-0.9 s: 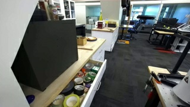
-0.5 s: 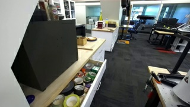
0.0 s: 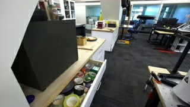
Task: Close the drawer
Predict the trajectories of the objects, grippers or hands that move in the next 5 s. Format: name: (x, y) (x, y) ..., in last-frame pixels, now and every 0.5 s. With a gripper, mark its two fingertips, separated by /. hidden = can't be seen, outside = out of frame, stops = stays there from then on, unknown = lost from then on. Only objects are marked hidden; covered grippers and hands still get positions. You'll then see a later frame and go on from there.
black robot gripper: (124, 15)/(128, 16) (119, 20)/(120, 19) (118, 30)/(119, 29) (118, 41)/(119, 39) (117, 44)/(120, 41) (115, 53)/(119, 49) (117, 64)/(118, 62) (116, 73)/(117, 72) (115, 78)/(115, 76) (113, 79)/(113, 77) (109, 85)/(110, 83)

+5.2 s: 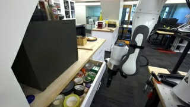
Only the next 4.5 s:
white drawer with tape rolls: (83, 84) (83, 84) (83, 84) (82, 84) (82, 84) (79, 84) (76, 83) (72, 83) (70, 83) (69, 82)
black robot gripper: (107, 87)/(108, 85) (103, 89)/(103, 87) (100, 92)/(101, 90) (97, 91)/(99, 89) (95, 89)/(96, 87) (92, 88)/(93, 87) (88, 87)/(89, 85) (81, 84)/(82, 82) (82, 83)/(83, 82) (88, 85)/(88, 83)

